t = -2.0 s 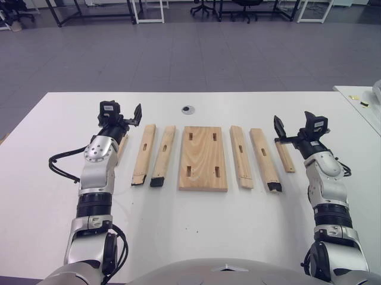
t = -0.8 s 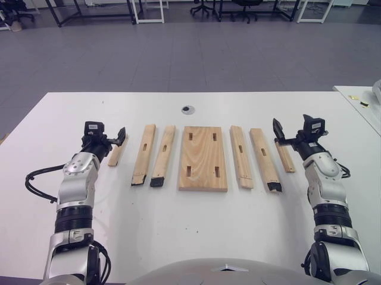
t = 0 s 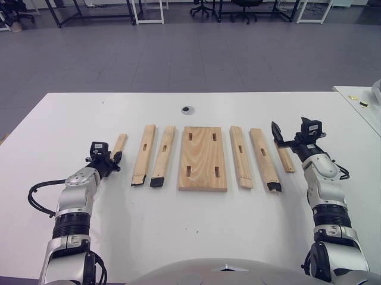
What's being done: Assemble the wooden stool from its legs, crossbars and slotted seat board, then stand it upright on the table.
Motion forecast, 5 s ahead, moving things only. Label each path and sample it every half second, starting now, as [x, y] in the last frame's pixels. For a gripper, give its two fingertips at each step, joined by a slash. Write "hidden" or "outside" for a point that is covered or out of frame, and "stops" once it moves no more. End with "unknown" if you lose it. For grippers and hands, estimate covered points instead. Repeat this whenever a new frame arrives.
short wooden crossbar: [118, 150] [138, 121] [200, 97] [213, 89] [257, 117] [261, 132] [255, 137] [253, 137] [255, 138] [247, 129] [240, 118]
plain wooden leg: [241, 156] [241, 156] [241, 156] [241, 156] [241, 156] [241, 156] [243, 156] [247, 157] [248, 157] [240, 145] [228, 130]
left gripper: [108, 151]/[121, 151] [130, 124]/[142, 126] [192, 98]/[203, 104] [203, 92]/[214, 100] [182, 97]/[197, 105] [173, 100]/[189, 107] [174, 101]/[190, 108] [175, 101]/[191, 108] [176, 100]/[192, 107] [178, 96]/[191, 101] [180, 90]/[190, 93]
right gripper: [273, 121]/[302, 117] [259, 105]/[282, 103] [227, 64]/[236, 70] [219, 64]/[226, 67] [265, 100]/[273, 103] [269, 117]/[276, 120] [260, 122]/[267, 125] [249, 128]/[261, 129] [238, 143]/[258, 141] [230, 145]/[250, 140] [226, 140]/[242, 131]

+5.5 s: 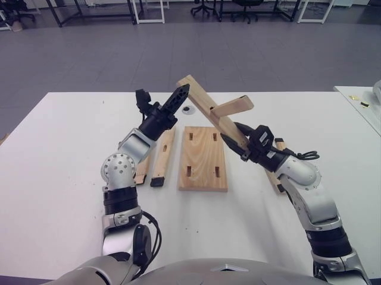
short wooden crossbar: [232, 106] [218, 119] [204, 132] [190, 145] [193, 151] [201, 160] [201, 160] [206, 157] [223, 121] [196, 39] [174, 70]
plain wooden leg: [215, 114] [198, 124] [180, 134] [162, 144] [163, 145] [182, 142] [177, 141] [180, 142] [195, 143] stops
slotted wooden seat board: [203, 159] [203, 159] [203, 159] [202, 160] [199, 160] [210, 158] [208, 157] [210, 157] [220, 157] stops
left gripper: [183, 85]/[189, 84] [169, 97]/[176, 96] [155, 109]/[163, 107] [142, 122]/[150, 118] [141, 124]/[158, 122] [170, 122]/[183, 122] [167, 84]/[197, 88] [133, 45]/[173, 45] [138, 34]/[169, 32] [178, 7]/[190, 7] [157, 45]/[167, 44]
right gripper: [221, 134]/[235, 122] [235, 139]/[251, 129] [249, 144]/[267, 136] [264, 150]/[284, 143] [258, 148]/[277, 140] [243, 142]/[261, 132] [202, 153]/[217, 145] [209, 162]/[218, 155] [232, 134]/[240, 126] [215, 63]/[226, 49] [226, 91]/[239, 78]

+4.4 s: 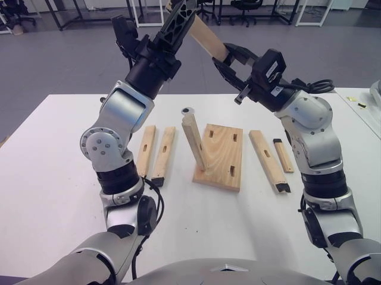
short wooden crossbar: [201, 33] [179, 64] [156, 95] [141, 123] [149, 136] [151, 138] [140, 139] [140, 141] [155, 145] [161, 147] [154, 146]
wooden leg with black taped end: [163, 157] [163, 157] [163, 157] [163, 157] [163, 157] [164, 157] [155, 158] [152, 160] [161, 165] [165, 167] [160, 167]
wooden leg with thin black edge: [143, 154] [143, 154] [143, 154] [143, 154] [143, 154] [143, 154] [139, 156] hidden [135, 157] stops
left gripper: [183, 0]/[195, 0] [161, 37]/[171, 36] [139, 75]/[148, 73] [124, 109]/[132, 106] [133, 122]/[141, 120] [140, 123]/[146, 121] [128, 126]/[133, 123] [130, 127]/[136, 125] [150, 130]/[158, 129] [158, 132]/[166, 132] [151, 148]/[164, 148]
right gripper: [213, 58]/[224, 43] [224, 85]/[237, 72] [235, 113]/[249, 101] [244, 137]/[260, 125] [241, 142]/[257, 131] [240, 143]/[255, 132] [240, 144]/[255, 133] [240, 146]/[255, 134] [243, 147]/[257, 135] [244, 147]/[259, 134] [243, 146]/[256, 132]

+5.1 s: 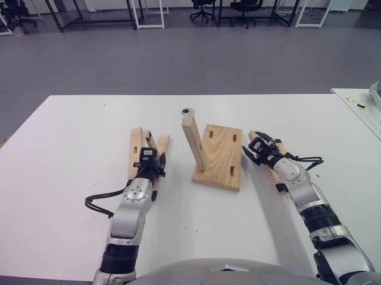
short wooden crossbar: [152, 146] [152, 146] [148, 130] [171, 100] [200, 65] [229, 31] [254, 102] [250, 128] [250, 132] [249, 134] [248, 136]
plain wooden leg: [195, 143] [195, 143] [195, 143] [195, 143] [195, 143] [195, 143] [195, 143] [194, 143] [194, 143] [203, 142] [212, 141]
wooden leg with black taped end: [158, 167] [158, 167] [157, 150] [181, 121] [211, 89] [241, 57] [271, 120] [274, 142] [272, 145] [274, 143] [276, 140]
slotted wooden seat board: [220, 157] [220, 157] [220, 157] [220, 157] [220, 157] [220, 157] [220, 157] [219, 157] [219, 157] [223, 155] [227, 153]
left gripper: [149, 151]/[164, 152] [143, 166]/[167, 168] [145, 155]/[164, 156] [156, 129]/[174, 134] [169, 100]/[187, 109] [183, 71]/[200, 85] [128, 113]/[152, 117] [152, 150]/[174, 156] [157, 143]/[178, 151] [164, 127]/[186, 136] [171, 111]/[193, 121]
right gripper: [242, 145]/[255, 132] [242, 147]/[255, 134] [243, 142]/[258, 130] [255, 107]/[268, 99] [269, 64]/[280, 61] [283, 21]/[291, 22] [301, 94]/[309, 95] [296, 111]/[304, 112] [295, 117]/[304, 119] [293, 116]/[304, 119] [291, 114]/[304, 118]

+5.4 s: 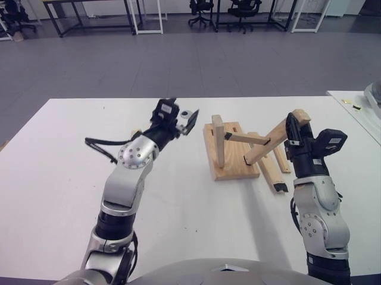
short wooden crossbar: [247, 138] [246, 138] [245, 138] [247, 134] [248, 132] [249, 132] [249, 132] [249, 134] [250, 130] [254, 133] [254, 135]
plain wooden leg: [219, 141] [218, 140] [217, 140] [219, 137] [222, 135] [223, 135] [224, 135] [221, 137] [226, 136] [234, 143] [236, 145]
wooden leg with black taped end: [277, 137] [275, 136] [274, 136] [275, 132] [276, 129] [277, 129] [277, 129] [278, 133] [279, 122] [280, 123] [278, 125]
slotted wooden seat board: [230, 151] [228, 150] [227, 150] [228, 148] [229, 146] [230, 145] [230, 145] [232, 147] [229, 142] [230, 148] [230, 150]
left gripper: [176, 98]/[199, 109] [191, 91]/[214, 108] [195, 87]/[217, 107] [193, 102]/[213, 121] [198, 109]/[217, 127] [207, 94]/[228, 113] [216, 80]/[238, 99] [211, 78]/[234, 96] [220, 76]/[242, 97] [204, 86]/[227, 101] [214, 85]/[241, 105]
right gripper: [290, 113]/[304, 118] [287, 112]/[302, 118] [285, 113]/[302, 119] [270, 129]/[287, 130] [252, 134]/[270, 132] [241, 116]/[258, 113] [229, 99]/[247, 93] [221, 119]/[229, 110] [233, 126]/[229, 115] [219, 90]/[220, 72] [302, 75]/[321, 64]

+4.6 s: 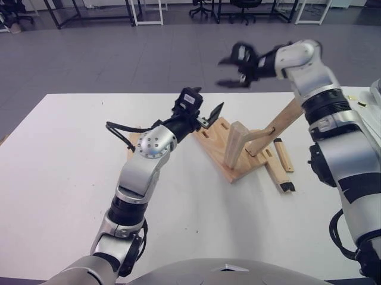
short wooden crossbar: [255, 134] [254, 135] [236, 136] [229, 136] [222, 136] [221, 132] [223, 134] [226, 137] [229, 135] [232, 133] [232, 131]
plain wooden leg: [236, 144] [236, 145] [208, 143] [201, 141] [193, 138] [196, 137] [197, 138] [199, 138] [202, 137] [206, 136] [208, 136]
wooden leg with black taped end: [280, 123] [278, 125] [260, 129] [256, 129] [253, 130] [247, 125] [249, 126] [255, 129] [256, 129] [255, 126] [256, 123]
slotted wooden seat board: [230, 149] [230, 150] [217, 148] [214, 148] [210, 148] [208, 145] [208, 146] [212, 148] [213, 147] stops
left gripper: [201, 88]/[224, 102] [217, 85]/[245, 105] [213, 105]/[235, 126] [193, 92]/[216, 113] [173, 80]/[197, 99] [179, 81]/[202, 102] [176, 82]/[199, 103] [178, 81]/[200, 102] [178, 84]/[201, 104] [175, 87]/[198, 104] [159, 88]/[184, 99]
right gripper: [217, 83]/[218, 63] [323, 72]/[347, 65] [252, 141]/[265, 129] [231, 141]/[234, 128] [210, 141]/[203, 126] [205, 138]/[205, 130] [207, 140]/[207, 132] [215, 146]/[212, 132] [209, 122]/[216, 109] [203, 100]/[219, 90] [209, 123]/[219, 113]

